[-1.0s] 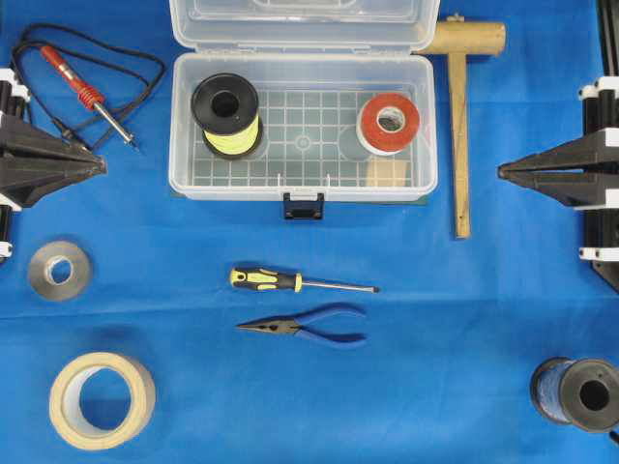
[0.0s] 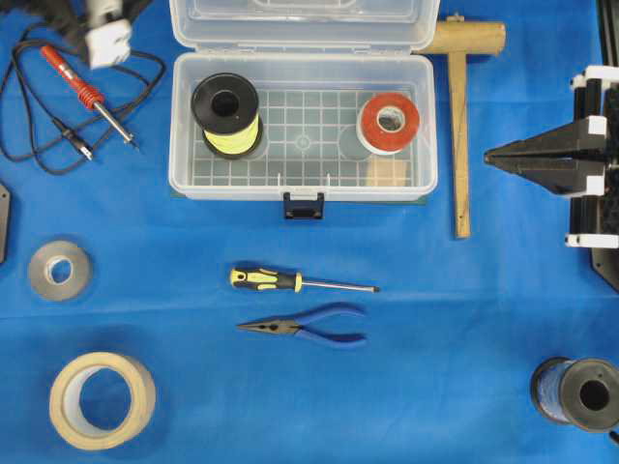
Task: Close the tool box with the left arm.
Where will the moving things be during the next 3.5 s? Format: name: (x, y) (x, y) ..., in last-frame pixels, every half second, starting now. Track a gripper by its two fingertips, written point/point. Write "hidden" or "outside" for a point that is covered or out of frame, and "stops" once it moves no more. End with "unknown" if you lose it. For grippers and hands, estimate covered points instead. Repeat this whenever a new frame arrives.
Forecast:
clear plastic toolbox lid: (304, 14) (304, 14) (304, 14) (306, 37) (308, 60) (309, 83) (308, 94) (306, 105)
left gripper: outside outside outside outside outside (225, 116)/(229, 177) (171, 129)/(171, 192) (117, 142)/(112, 206)
right gripper: (485, 155)/(485, 160) (475, 159)/(475, 164) (468, 162)/(468, 168) stops

